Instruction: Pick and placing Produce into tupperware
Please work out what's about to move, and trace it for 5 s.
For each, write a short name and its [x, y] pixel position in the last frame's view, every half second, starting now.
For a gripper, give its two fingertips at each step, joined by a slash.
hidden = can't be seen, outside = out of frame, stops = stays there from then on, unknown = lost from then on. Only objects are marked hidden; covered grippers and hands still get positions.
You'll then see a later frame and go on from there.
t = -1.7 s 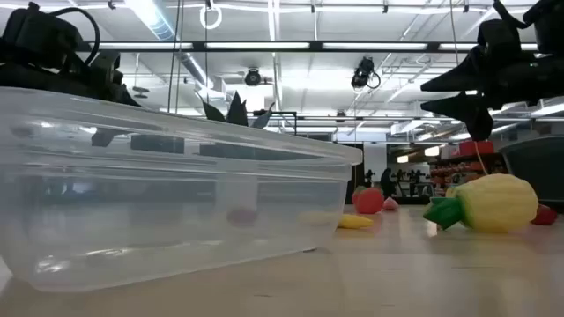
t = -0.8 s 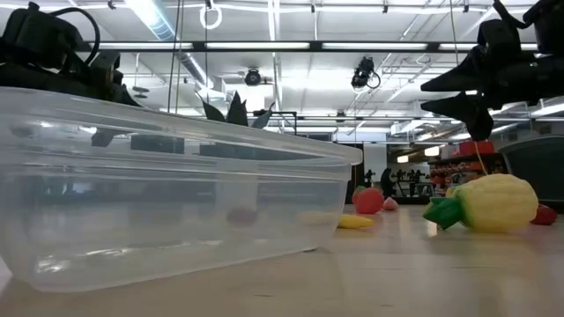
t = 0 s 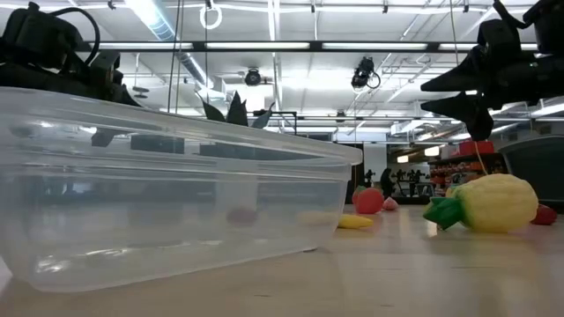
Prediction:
robot's left gripper: [162, 125]/[162, 123] [163, 121]/[164, 118] [163, 120]/[164, 117] [167, 102]/[167, 98] [167, 97]/[168, 95] [167, 99]/[167, 96] [167, 101]/[168, 93] [167, 103]/[168, 88] stops
robot's right gripper: [420, 88]/[420, 106] [420, 88]/[420, 106] [420, 88]/[420, 106] [422, 52]/[420, 75] outside/[442, 25] outside [438, 42]/[438, 46] [467, 142]/[467, 140] [467, 169]/[463, 163] [472, 185]/[469, 179] [471, 202]/[469, 194]

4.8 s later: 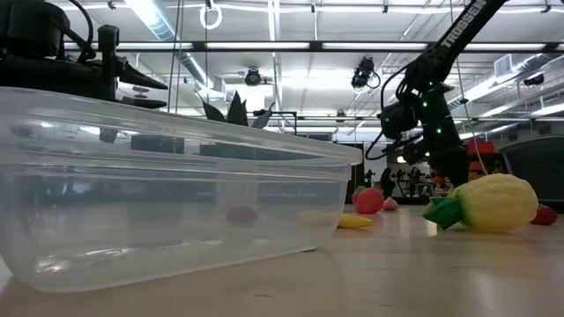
green toy corn: [461, 202] hidden hidden [373, 125] [292, 57] [273, 91] [274, 76] [256, 71] [261, 102] [216, 107] [171, 198]
robot's left gripper: [167, 103]/[168, 88] [167, 102]/[168, 88] [167, 102]/[168, 89] [167, 102]/[168, 89] [167, 101]/[168, 89] [167, 102]/[168, 90] [167, 106]/[168, 94] [166, 112]/[168, 100] [165, 117]/[167, 104] [163, 124]/[166, 111] [162, 125]/[166, 111]
robot's right gripper: [467, 196]/[466, 189] [471, 202]/[469, 194] [462, 203]/[467, 200] [383, 140]/[392, 149] [282, 29]/[281, 59] [259, 49]/[257, 90] [255, 29]/[254, 78] [239, 23]/[243, 70] [239, 54]/[246, 101] [192, 49]/[208, 109] [193, 82]/[218, 132]

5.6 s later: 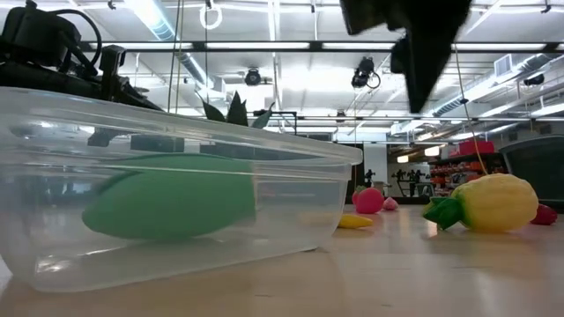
yellow toy pineapple: [486, 204] [487, 204] [483, 203] [484, 204] [341, 66] [274, 37] [262, 118] [273, 192] [259, 200] [253, 203] [253, 203]
robot's left gripper: [161, 127]/[165, 113] [159, 133]/[164, 117] [159, 134]/[163, 118] [159, 134]/[163, 118] [159, 134]/[163, 119] [159, 134]/[163, 119] [158, 135]/[163, 120] [158, 135]/[163, 121] [166, 78]/[164, 58] [195, 17]/outside [266, 86]/[269, 65]
robot's right gripper: [421, 96]/[417, 116] [518, 177]/[499, 181] [484, 175]/[466, 184] [497, 213]/[479, 214] [390, 114]/[394, 140] [268, 18]/[280, 59] [253, 104]/[268, 144] [261, 117]/[276, 164] outside/[267, 50] outside/[281, 8] outside

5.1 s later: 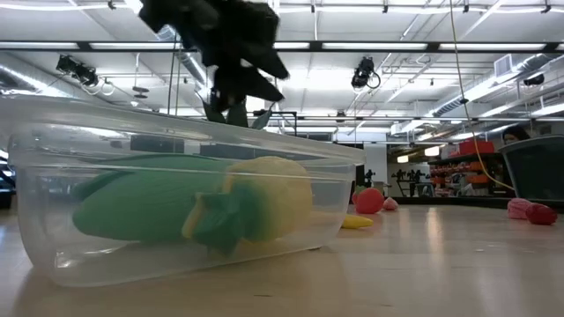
clear plastic tupperware: [180, 188] [178, 188] [177, 188] [172, 188] [166, 188] stops
robot's left gripper: [282, 98]/[287, 77] [273, 173]/[281, 164] [272, 176]/[282, 165] [276, 184]/[287, 174] [277, 201]/[287, 195] [285, 174]/[285, 174] [271, 53]/[272, 52] [279, 128]/[283, 124] [278, 131]/[288, 117] [307, 78]/[319, 51] [307, 80]/[317, 57]
robot's right gripper: outside outside/[362, 1] outside/[362, 1] outside/[362, 1] outside/[364, 2] outside/[365, 4] outside/[364, 6] outside/[365, 7] [443, 11]/[451, 37] [490, 124]/[525, 136] [525, 177]/[554, 180]

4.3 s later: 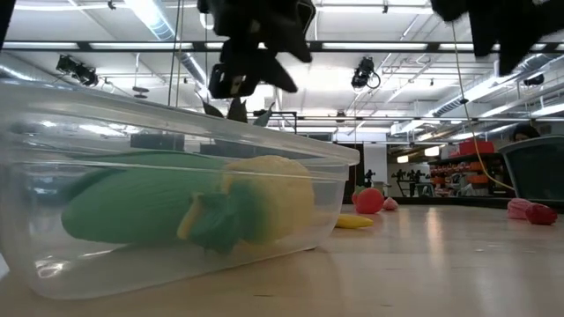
red toy strawberry: [541, 214] [541, 214] [541, 214] [538, 213] [538, 213] [538, 213] [494, 214] [463, 215] stops
robot's left gripper: [294, 89]/[308, 62] [307, 80]/[317, 57] stops
robot's right gripper: [483, 62]/[506, 79] [523, 171]/[552, 175] [516, 198]/[546, 205] [520, 207]/[548, 211] [523, 219]/[549, 219] [523, 224]/[549, 223] [492, 210]/[511, 215] [454, 178]/[466, 187] [459, 200]/[477, 210] [455, 220]/[474, 228] [456, 220]/[469, 226]

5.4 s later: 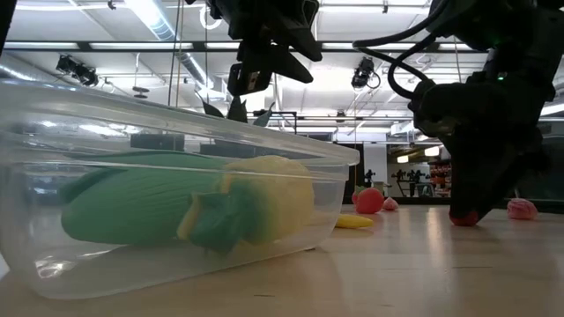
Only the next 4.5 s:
red toy strawberry: [464, 215] [462, 215] [422, 180] [357, 122] [302, 75] hidden hidden hidden hidden hidden
robot's left gripper: [311, 80]/[319, 61] [311, 80]/[319, 62] [311, 80]/[319, 62] [311, 80]/[319, 62] [307, 99]/[315, 85] [306, 103]/[313, 91] [307, 102]/[314, 90] [305, 98]/[307, 87] [301, 140]/[298, 130] [319, 151]/[317, 134]
robot's right gripper: [454, 220]/[466, 225] [456, 220]/[464, 225] [446, 216]/[456, 221] [349, 112]/[354, 131] [304, 21]/[304, 43] [265, 98]/[268, 117] [288, 127]/[290, 147] [325, 70]/[331, 110] [368, 2]/[377, 33] [365, 3]/[373, 31]

